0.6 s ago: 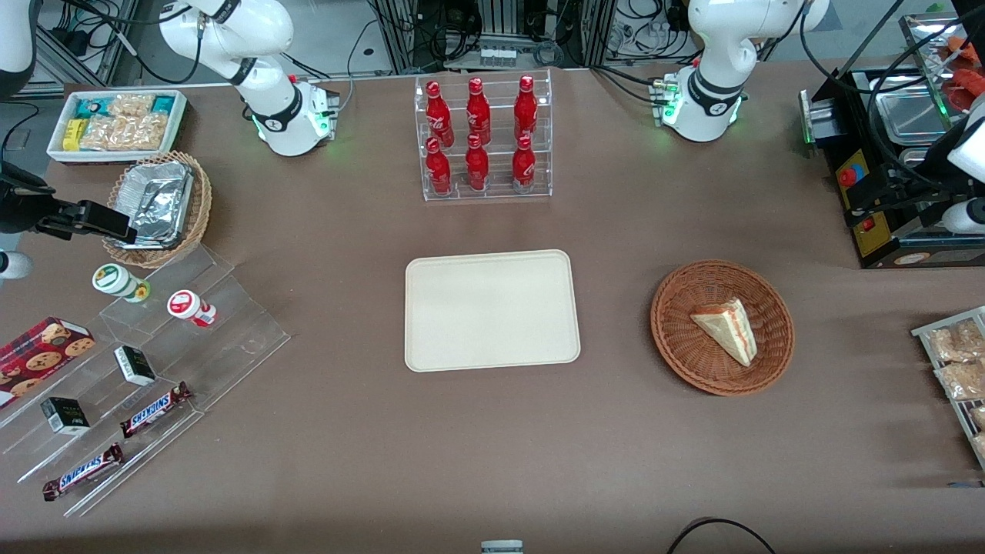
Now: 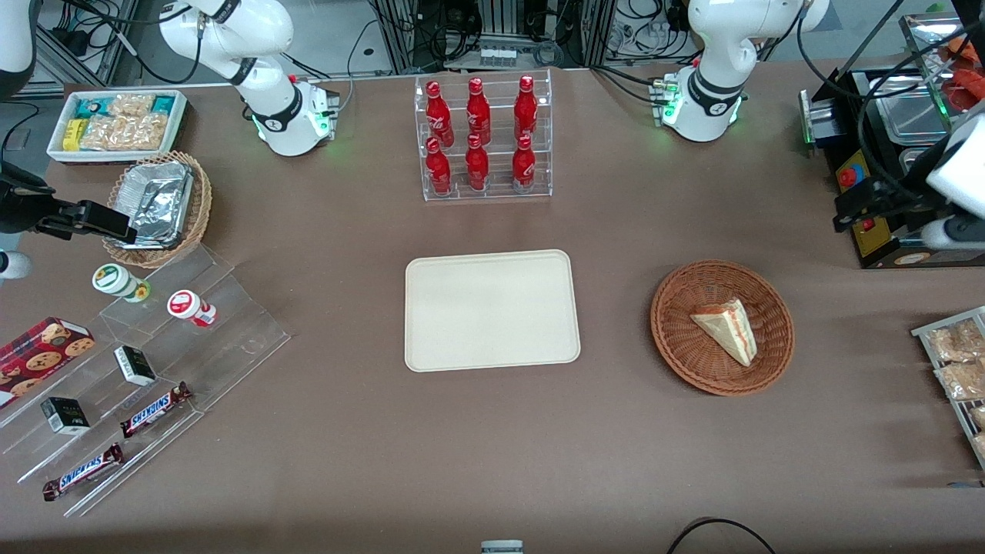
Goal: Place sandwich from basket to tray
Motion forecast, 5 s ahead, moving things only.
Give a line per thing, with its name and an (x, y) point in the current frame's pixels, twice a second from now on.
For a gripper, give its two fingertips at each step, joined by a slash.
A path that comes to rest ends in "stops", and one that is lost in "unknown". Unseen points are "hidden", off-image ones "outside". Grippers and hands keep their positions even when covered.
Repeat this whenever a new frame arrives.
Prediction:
triangular sandwich: (728, 329) (728, 329) (728, 329) (728, 329) (728, 329) (728, 330) (727, 332) (736, 326) (708, 318) (618, 307) (539, 299)
gripper: (839, 226)/(906, 224) (771, 288)/(823, 277) (744, 316)/(780, 294) (731, 324)/(763, 299) (723, 329)/(754, 304) (720, 330)/(747, 309) (725, 327)/(734, 319) (747, 313)/(753, 309) (711, 307)/(718, 304) (613, 284)/(620, 283) (534, 271)/(542, 271)

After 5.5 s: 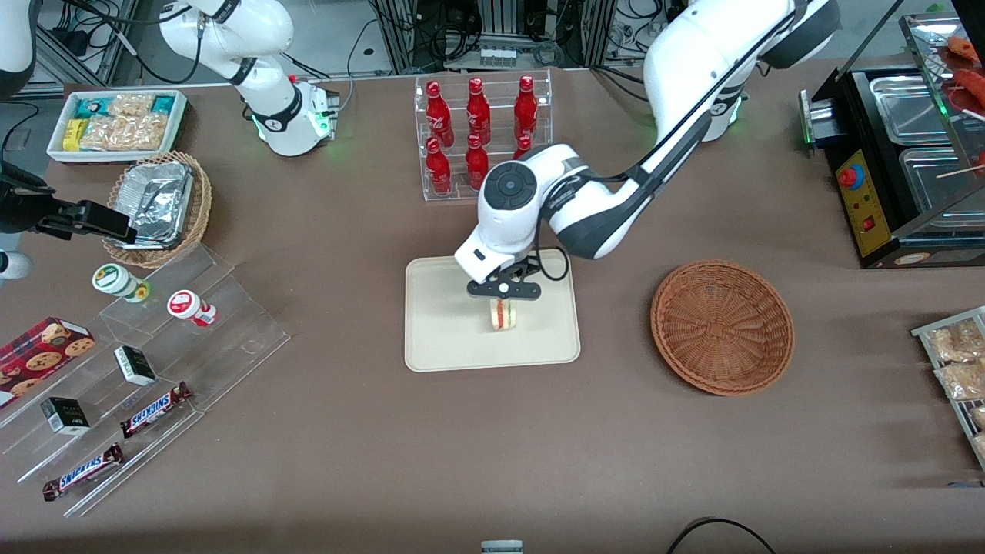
gripper: (500, 281)/(507, 281) (491, 295)/(497, 295) (492, 301)/(498, 301) (480, 300)/(502, 301) (472, 298)/(516, 295) (534, 297)/(583, 281) (614, 293)/(667, 270) (692, 274)/(751, 256) (795, 244)/(861, 236) (836, 218)/(905, 214) (840, 212)/(907, 207)

